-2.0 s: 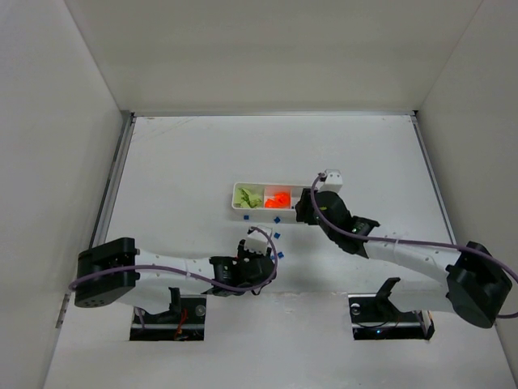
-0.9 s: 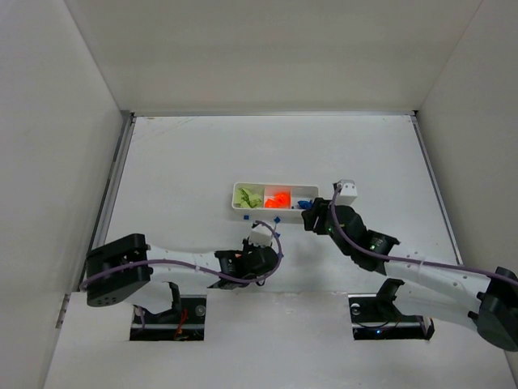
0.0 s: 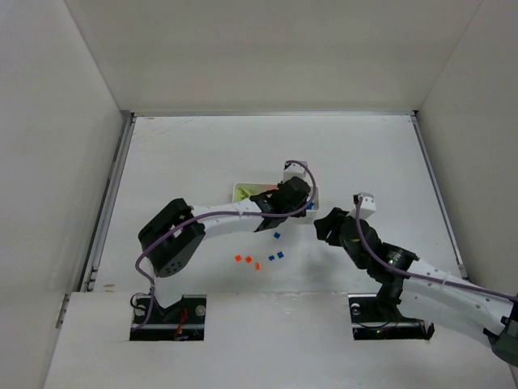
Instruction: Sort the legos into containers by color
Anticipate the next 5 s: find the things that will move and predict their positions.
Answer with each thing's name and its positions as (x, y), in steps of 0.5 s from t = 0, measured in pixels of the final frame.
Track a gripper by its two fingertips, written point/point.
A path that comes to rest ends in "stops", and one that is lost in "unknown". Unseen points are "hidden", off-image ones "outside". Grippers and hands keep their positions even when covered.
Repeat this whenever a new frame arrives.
small orange lego: (257, 266) (257, 266) hidden hidden hidden hidden hidden hidden (278, 200) stops
small orange lego: (238, 258) (238, 258) (238, 258) (238, 258) hidden hidden hidden hidden hidden hidden (252, 286)
robot's left gripper: (298, 204)/(304, 205) (273, 192)/(286, 192) (223, 228)/(232, 226) (221, 245)/(230, 244) (228, 254)/(237, 254) (230, 256)/(240, 256) (232, 254)/(242, 254) stops
robot's right gripper: (315, 221)/(328, 223) (295, 247)/(302, 245) (254, 269)/(267, 262) (254, 265)/(257, 264) (268, 219)/(270, 218) (276, 194)/(291, 193) (269, 210)/(284, 208) (266, 237)/(280, 233) (267, 243)/(281, 240) (264, 250)/(278, 245) (261, 265)/(271, 261)

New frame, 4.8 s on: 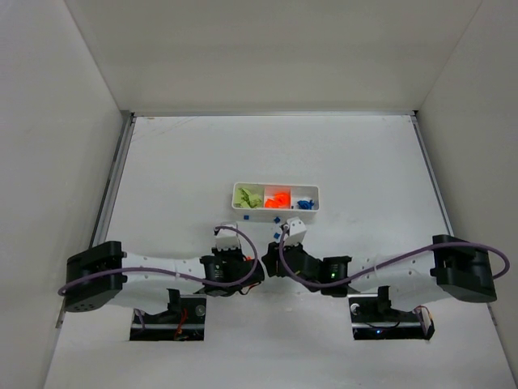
small orange lego: (252, 286) hidden hidden hidden hidden hidden hidden hidden (281, 201) stops
small orange lego: (248, 259) (248, 259) (248, 259) (248, 259) hidden hidden hidden hidden hidden (304, 246) hidden
robot's left gripper: (235, 254)/(239, 253) (230, 248)/(236, 247) (220, 242)/(228, 240) (221, 246)/(233, 244) (236, 259)/(248, 259) (241, 259)/(254, 260) (244, 258)/(253, 259) (250, 257)/(255, 258) (250, 254)/(255, 255) (261, 217)/(266, 218) (254, 225)/(260, 226)
robot's right gripper: (262, 258)/(275, 253) (246, 282)/(259, 274) (247, 283)/(255, 279) (259, 280)/(262, 279) (285, 208)/(288, 208) (271, 192)/(286, 191) (278, 200)/(293, 199) (280, 199)/(295, 198) (288, 201)/(302, 200) (302, 219)/(312, 219) (315, 235)/(320, 236)

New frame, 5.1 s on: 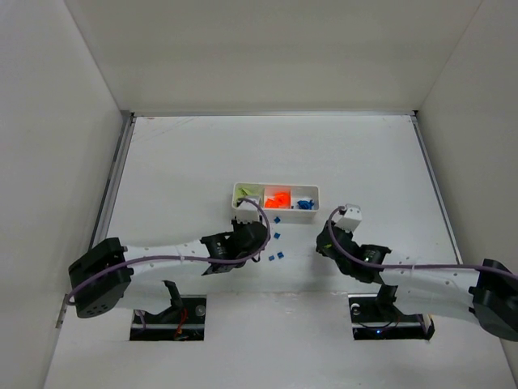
small blue lego: (280, 254) (280, 254) hidden hidden hidden hidden hidden (311, 200) stops
robot's left gripper: (255, 232)/(261, 232) (256, 238)/(265, 239) (246, 243)/(256, 244) (248, 248)/(259, 249) (250, 252)/(262, 253) (255, 258)/(268, 260) (262, 258)/(275, 261) (269, 257)/(279, 259) (271, 254)/(277, 255) (278, 236)/(283, 237) (297, 199)/(303, 199)
robot's right gripper: (318, 237)/(325, 238) (301, 246)/(310, 246) (279, 263)/(292, 258) (276, 255)/(284, 252) (279, 251)/(283, 250) (306, 202)/(310, 202) (306, 195)/(320, 196) (307, 207)/(321, 208) (308, 210)/(321, 211) (327, 204)/(340, 207) (338, 205)/(350, 211)

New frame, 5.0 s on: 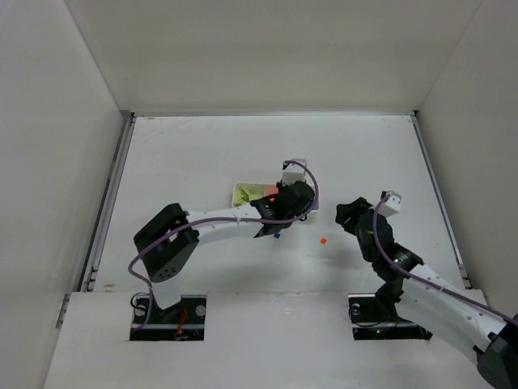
white three-compartment tray: (276, 199) (276, 199) (276, 199) (276, 199) (276, 199) (276, 199) (276, 199) (276, 199) (274, 197) (271, 194) (268, 190)
small orange lego: hidden (278, 200) (278, 200) (278, 200) (278, 200) (278, 200) hidden hidden hidden (273, 195) (272, 191)
small orange lego: hidden (281, 201) (281, 201) (281, 201) (281, 201) (281, 201) hidden hidden hidden (276, 195) (275, 191)
small orange lego: (323, 241) (323, 241) hidden hidden hidden hidden hidden hidden hidden (271, 190) (269, 187)
small blue lego: (311, 200) hidden (311, 200) (311, 200) (311, 200) (311, 200) (311, 200) (311, 200) hidden hidden (303, 186)
small blue lego: hidden hidden (306, 204) (306, 204) (306, 204) (306, 204) (306, 204) (306, 204) hidden hidden (298, 190)
robot's left gripper: (297, 198)/(302, 198) (298, 204)/(310, 207) (308, 249)/(320, 255) (312, 239)/(324, 245) (320, 239)/(327, 242) (315, 241)/(320, 243) (295, 223)/(300, 225) (271, 193)/(280, 193) (251, 205)/(258, 205) (234, 229)/(244, 229) (237, 226)/(249, 225)
robot's right gripper: (339, 205)/(350, 211) (338, 207)/(350, 213) (341, 206)/(352, 212) (341, 207)/(352, 213) (341, 207)/(352, 213) (343, 206)/(354, 212) (341, 208)/(352, 214) (316, 221)/(327, 223) (286, 223)/(296, 223) (278, 203)/(289, 203) (280, 210)/(294, 210)

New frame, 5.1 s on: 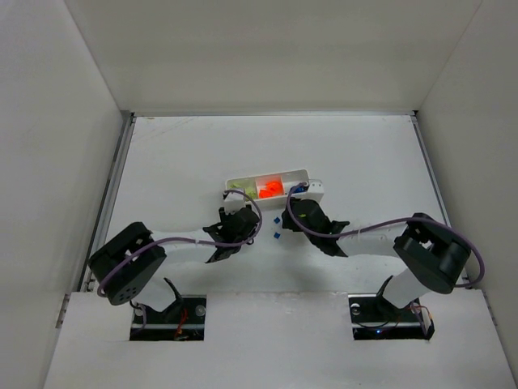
robot's left gripper: (237, 223)/(249, 222) (244, 216)/(252, 215) (246, 214)/(251, 213) (247, 213)/(252, 212) (237, 214)/(242, 213) (241, 208)/(245, 207) (256, 197)/(261, 196) (286, 181)/(290, 180) (279, 180)/(290, 179) (263, 230)/(277, 233) (269, 239)/(282, 242)
robot's right gripper: (283, 214)/(296, 214) (278, 217)/(289, 217) (275, 219)/(288, 219) (273, 222)/(286, 220) (271, 219)/(279, 218) (272, 221)/(278, 220) (281, 222)/(284, 222) (309, 210)/(312, 211) (310, 195)/(313, 196) (294, 180)/(305, 182) (303, 183)/(315, 186)

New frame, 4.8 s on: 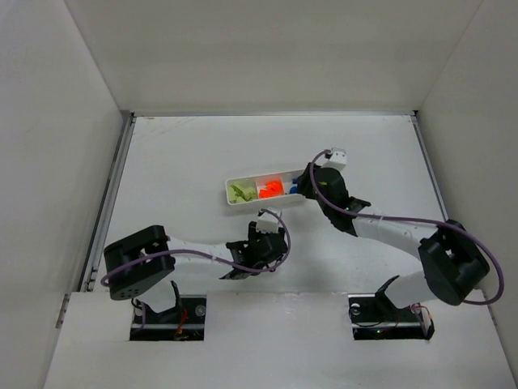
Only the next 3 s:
robot's left gripper: (265, 238)/(279, 242) (272, 235)/(282, 237) (277, 232)/(281, 233) (284, 215)/(289, 215) (284, 180)/(295, 181) (239, 185)/(269, 183) (170, 229)/(194, 211)
robot's right gripper: (299, 178)/(310, 181) (306, 188)/(318, 190) (307, 189)/(320, 191) (320, 188)/(332, 192) (325, 194)/(336, 198) (328, 195)/(342, 200) (342, 193)/(363, 204)

